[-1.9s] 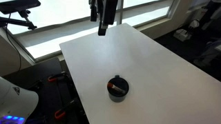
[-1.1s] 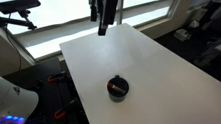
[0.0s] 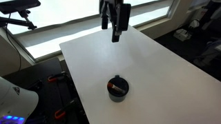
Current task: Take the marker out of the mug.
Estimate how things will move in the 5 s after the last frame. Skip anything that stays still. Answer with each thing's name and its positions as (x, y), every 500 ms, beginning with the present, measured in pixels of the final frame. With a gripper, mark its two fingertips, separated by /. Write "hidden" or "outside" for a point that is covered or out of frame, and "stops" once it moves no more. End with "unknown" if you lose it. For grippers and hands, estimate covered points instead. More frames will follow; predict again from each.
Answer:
gripper: (116, 41)/(106, 29) (127, 53)/(116, 42) (130, 53)/(122, 44) (122, 46)/(118, 38) (120, 40)/(119, 34) (122, 47)/(122, 41) (123, 48)/(123, 42) (128, 36)/(127, 30) (141, 32)/(137, 25) (140, 45)/(136, 37) (133, 60)/(129, 52)

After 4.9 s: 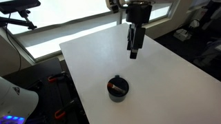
gripper: (133, 58)/(130, 50) (129, 66)/(126, 58) (125, 69)/(124, 62) (131, 75)/(129, 66) (128, 76)/(126, 67) (122, 80)/(121, 71) (122, 81)/(121, 72) (121, 83)/(120, 74) (117, 88)/(116, 79) (115, 92)/(114, 83) (116, 93)/(115, 84)

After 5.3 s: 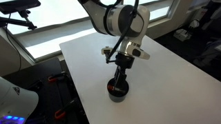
white marker with red cap: (116, 89) (115, 94) (114, 95) (114, 93) (114, 91) (114, 90) (114, 90) (114, 90) (114, 91) (115, 92) (115, 94)
dark blue-gray mug: (118, 90) (117, 95) (116, 95) (116, 94) (115, 93) stops
gripper: (115, 94)/(115, 86) (115, 94)/(114, 91) (115, 94)/(115, 92) (116, 96)/(116, 90) (117, 97)/(116, 90) (118, 99)/(117, 89) (118, 99)/(117, 89) (122, 95)/(120, 85) (126, 89)/(124, 79) (117, 97)/(116, 86) (114, 102)/(113, 91)

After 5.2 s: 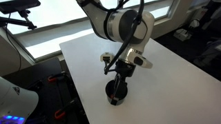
white marker with red cap: (116, 95) (117, 96) (119, 99) (120, 99) (120, 96) (121, 94) (120, 93) (118, 92) (117, 91) stops
dark blue-gray mug: (116, 92) (116, 95) (116, 97) (117, 97) (118, 94) (119, 92) (119, 92) (119, 92) (119, 92) stops
gripper: (114, 104)/(113, 93) (113, 105)/(113, 100) (115, 104)/(115, 104) (116, 106)/(116, 102) (119, 107)/(116, 98) (119, 107)/(116, 96) (122, 104)/(119, 93) (124, 101)/(121, 90) (120, 106)/(117, 95) (119, 109)/(116, 97) (122, 106)/(119, 94)

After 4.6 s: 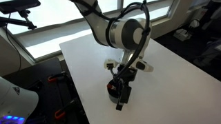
white marker with red cap: (115, 89) (116, 91) (116, 90) (116, 90) (116, 91) (116, 92) (116, 96) (118, 95) (119, 94) (121, 91) (121, 84)
dark blue-gray mug: (118, 91) (118, 91) (118, 91) (118, 91) (118, 91) (118, 93) (118, 96) stops
gripper: (119, 109)/(116, 97) (122, 104)/(120, 93) (122, 98)/(118, 87) (120, 95)/(113, 83) (117, 98)/(110, 86) (114, 99)/(110, 91) (112, 98)/(110, 95) (112, 98)/(111, 95) (115, 95)/(113, 92) (120, 87)/(118, 84) (121, 79)/(119, 77)

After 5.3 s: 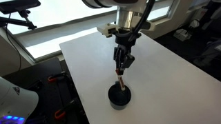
white marker with red cap: (121, 80) (119, 71) (113, 72) (105, 78) (103, 83) (103, 90) (105, 98) (109, 104) (111, 107) stops
dark blue-gray mug: (119, 96) (119, 96) (119, 96) (119, 96) (119, 96) (119, 96) (120, 97) (122, 98) (122, 98) stops
gripper: (121, 74)/(119, 71) (120, 63)/(118, 60) (111, 67)/(109, 65) (106, 72)/(103, 70) (104, 77)/(101, 75) (102, 86)/(99, 84) (106, 90)/(104, 89) (110, 91)/(106, 89) (111, 91)/(105, 88) (111, 91)/(105, 88) (114, 90)/(105, 85)

